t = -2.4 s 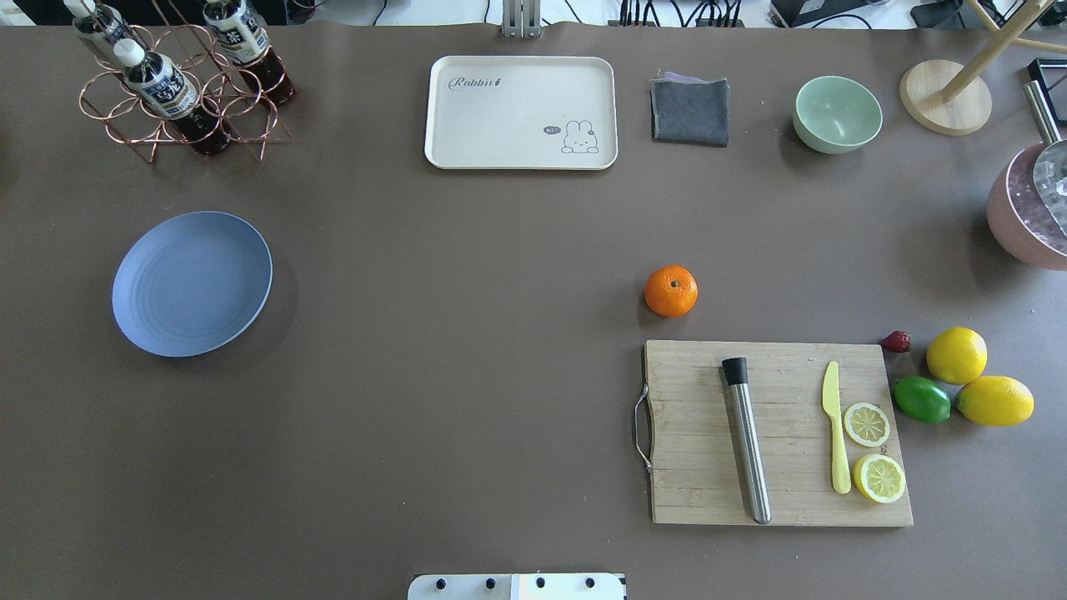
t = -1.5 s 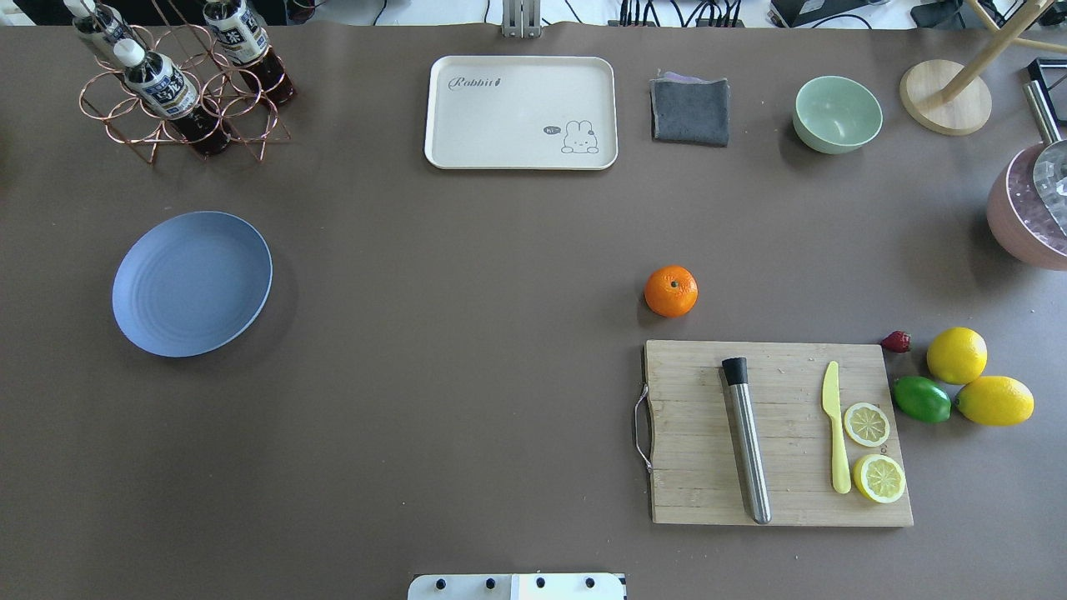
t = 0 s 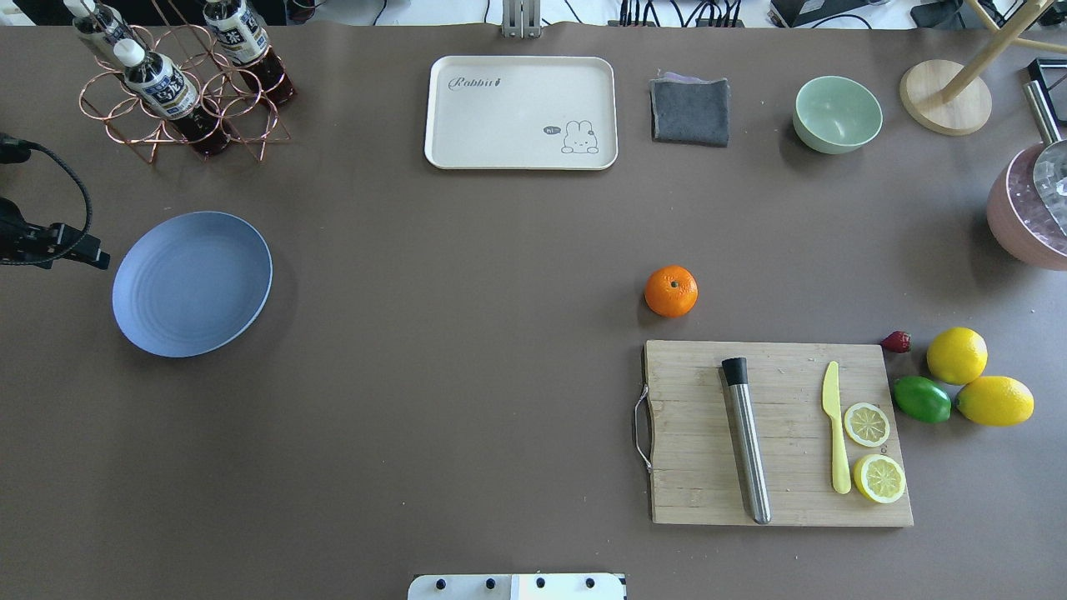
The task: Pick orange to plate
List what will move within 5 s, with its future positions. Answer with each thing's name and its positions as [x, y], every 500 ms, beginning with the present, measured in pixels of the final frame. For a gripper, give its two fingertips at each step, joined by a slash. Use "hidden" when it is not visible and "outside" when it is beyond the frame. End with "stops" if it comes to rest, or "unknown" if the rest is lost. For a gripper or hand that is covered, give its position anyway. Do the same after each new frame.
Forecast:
blue plate: [192, 283] [192, 283] [197, 281] [213, 274] [282, 223] [418, 245] [496, 305] [513, 332] stops
robot's left gripper: [51, 263]/[104, 264] [105, 273]/[148, 273] [130, 275]/[144, 275] [147, 270]/[150, 269] [206, 229]/[209, 228] [332, 251]/[335, 250] [416, 317]/[419, 316] [435, 346]/[437, 345] [441, 349]/[444, 348] [440, 348]/[447, 346] [415, 334]/[454, 321]
robot's right gripper: outside outside outside outside [1021, 171]/outside [835, 189]/[901, 190] [716, 265]/[778, 267] [660, 300]/[721, 299] [641, 296]/[699, 295] [644, 293]/[698, 292] [636, 283]/[685, 283]

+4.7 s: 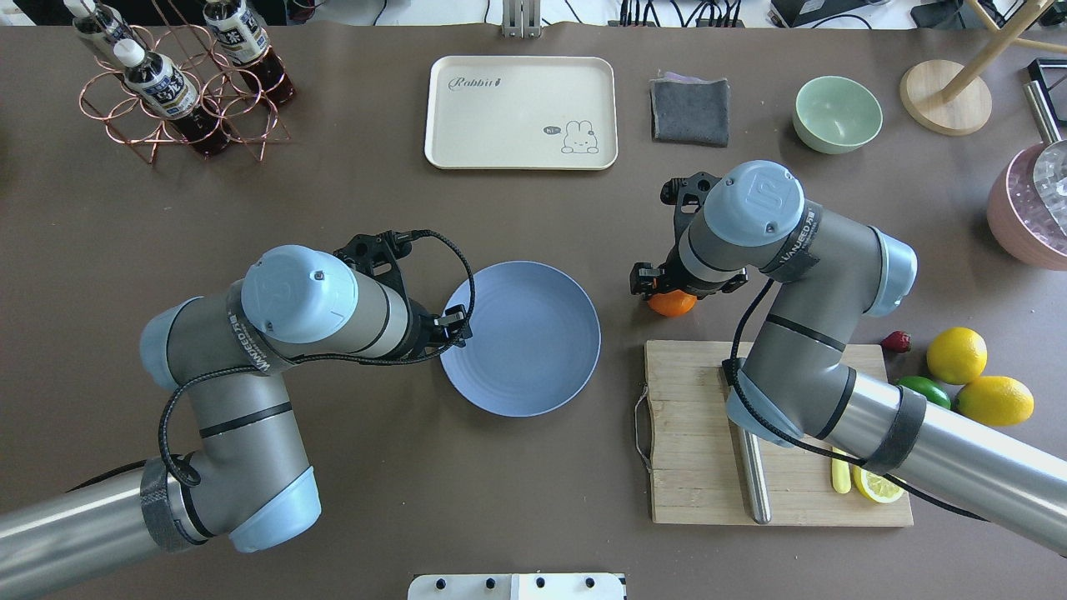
orange: [672, 292] [647, 291] [563, 328] [532, 345] [523, 341] stops
robot's left gripper: [430, 349]/[456, 341] [384, 300]/[423, 286] [276, 260]/[318, 251] [260, 254]/[302, 245] [257, 251]/[299, 241] [253, 249]/[296, 239] [135, 191]/[184, 187] outside outside outside outside
robot's right gripper: [646, 292]/[693, 291] [617, 276]/[667, 278] [537, 326]/[590, 332] [506, 344]/[558, 349] [497, 341]/[547, 345] [490, 333]/[552, 338] [611, 249]/[681, 251] [927, 181]/[996, 168] outside outside outside

